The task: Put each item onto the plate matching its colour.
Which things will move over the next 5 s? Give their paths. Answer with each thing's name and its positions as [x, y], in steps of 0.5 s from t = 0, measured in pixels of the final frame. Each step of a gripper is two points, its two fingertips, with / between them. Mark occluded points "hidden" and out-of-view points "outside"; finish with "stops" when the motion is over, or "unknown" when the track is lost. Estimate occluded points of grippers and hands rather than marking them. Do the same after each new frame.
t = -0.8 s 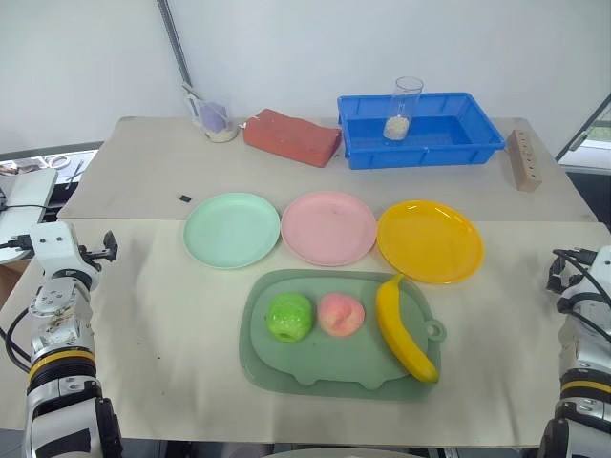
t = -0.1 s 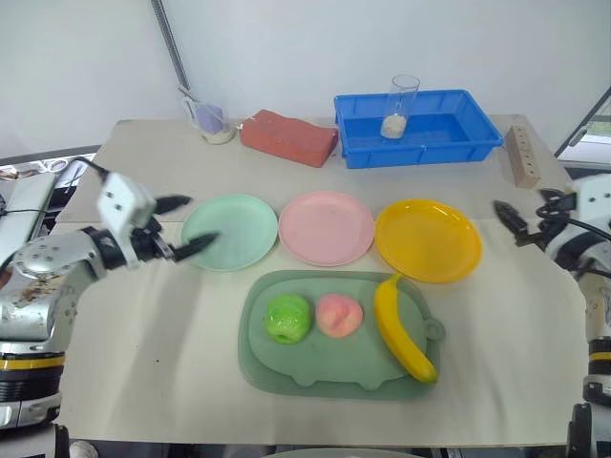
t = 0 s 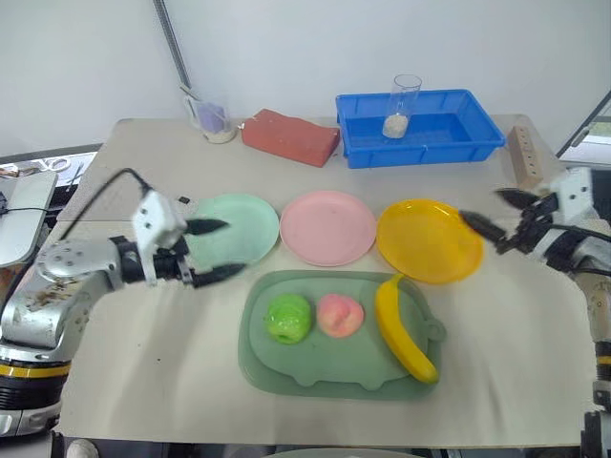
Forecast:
green apple: [290, 318] [290, 318] [293, 317] [277, 280] [241, 232] [230, 226] stops
pink peach: [343, 315] [343, 315] [343, 315] [343, 315] [343, 315] [343, 315] [343, 315] [335, 303] [323, 255] [320, 206] [314, 203]
left gripper: [247, 265]/[229, 224] [278, 315]/[273, 269] [297, 332]/[297, 292] [285, 290]/[278, 256] [255, 236]/[234, 213] [253, 226]/[230, 194] [264, 295]/[258, 247] [274, 331]/[275, 275] [278, 281]/[263, 237] [278, 257]/[254, 223] [285, 315]/[280, 263]
right gripper: [458, 212]/[495, 192] [387, 285]/[401, 240] [356, 316]/[361, 259] [338, 294]/[348, 240] [311, 263]/[329, 215] [325, 280]/[341, 235] [330, 313]/[341, 269] [323, 317]/[334, 279] [311, 261]/[328, 235] [315, 228]/[339, 206] [358, 292]/[385, 265]

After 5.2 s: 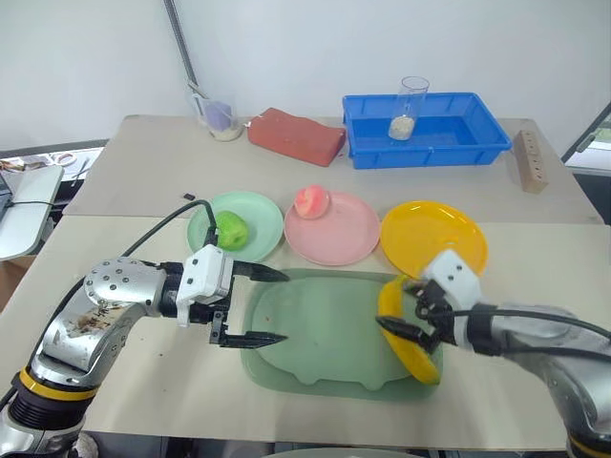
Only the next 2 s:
yellow banana: [402, 333] [397, 325] [401, 265] [423, 223] [408, 228]
left gripper: [288, 338]/[290, 279] [288, 345]/[295, 286] [300, 308]/[298, 252] [320, 254]/[303, 208] [305, 243]/[284, 202]
right gripper: [375, 318]/[404, 288] [386, 343]/[407, 325] [402, 294]/[426, 274] [420, 239]/[445, 223] [415, 240]/[446, 220]

